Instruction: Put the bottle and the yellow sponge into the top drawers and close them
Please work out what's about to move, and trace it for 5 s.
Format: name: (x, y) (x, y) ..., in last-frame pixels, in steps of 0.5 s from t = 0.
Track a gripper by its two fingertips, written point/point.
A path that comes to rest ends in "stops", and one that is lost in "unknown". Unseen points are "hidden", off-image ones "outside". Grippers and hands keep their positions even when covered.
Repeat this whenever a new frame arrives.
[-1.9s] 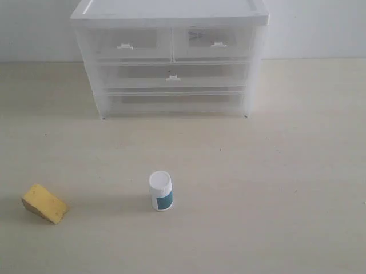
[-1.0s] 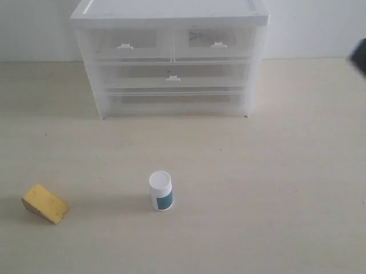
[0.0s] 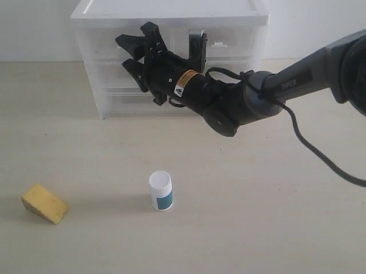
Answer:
yellow sponge wedge: (45, 204) (45, 204) (45, 204) (45, 204) (45, 204) (50, 184) (95, 56) (124, 103) hidden hidden (138, 41)
small clear plastic drawer: (128, 43) (122, 50) (115, 75) (112, 84) (112, 84) (112, 84) (112, 84) (112, 86) (113, 82) (119, 61) (126, 46)
robot's right gripper: (122, 39)/(128, 63) (119, 58)/(120, 59) (77, 139)/(91, 145) (27, 238)/(64, 186) (23, 222)/(46, 185) (38, 201)/(58, 173) (81, 64)/(101, 49) (87, 77)/(124, 52) (117, 123)/(118, 120) (128, 69)/(129, 67) (141, 40)/(143, 38)

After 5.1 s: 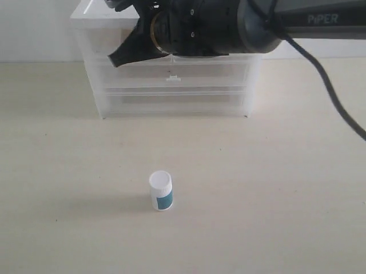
white bottle with teal label: (161, 191) (161, 191) (161, 191) (161, 191) (161, 191) (161, 191) (161, 191) (168, 164) (201, 56) (213, 55) (225, 55)
small clear plastic drawer: (213, 42) (213, 42) (213, 42) (214, 44) (217, 61) (218, 72) stops
robot's right gripper: (146, 38)/(147, 38) (238, 24)/(238, 24) (222, 43)/(226, 62) (211, 45)/(211, 47) (214, 90)/(214, 91) (172, 157)/(191, 156) (151, 214)/(172, 178) (144, 209)/(154, 187) (219, 32)/outside (220, 66)/(229, 18) (229, 46)/(239, 13)

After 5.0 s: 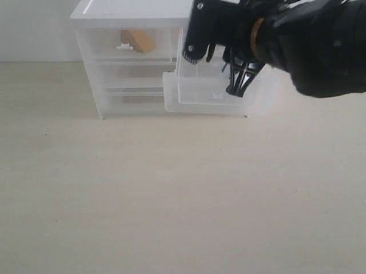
white bottle with teal label: (225, 55) (213, 77) (211, 83) (207, 85) (207, 85) (209, 63) (209, 63) (208, 46) (207, 39) stops
small clear plastic drawer: (218, 72) (218, 72) (218, 72) (218, 72) (218, 72) (220, 58) (220, 58) (215, 47) (213, 42) stops
robot's right gripper: (229, 46)/(239, 13) (262, 47)/(262, 47) (182, 52)/(182, 52) (216, 60)/(216, 60) (213, 96)/(213, 96) (220, 42)/(220, 42) (211, 45)/(212, 45) (215, 51)/(216, 51) (229, 51)/(229, 51) (280, 143)/(280, 143) (337, 165)/(337, 165)

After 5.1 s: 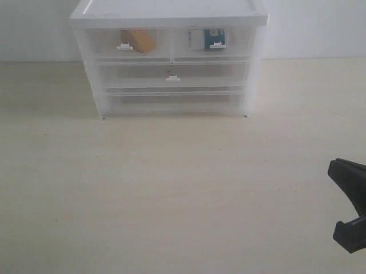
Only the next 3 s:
robot's right gripper: (337, 166)/(337, 166) outside outside stops

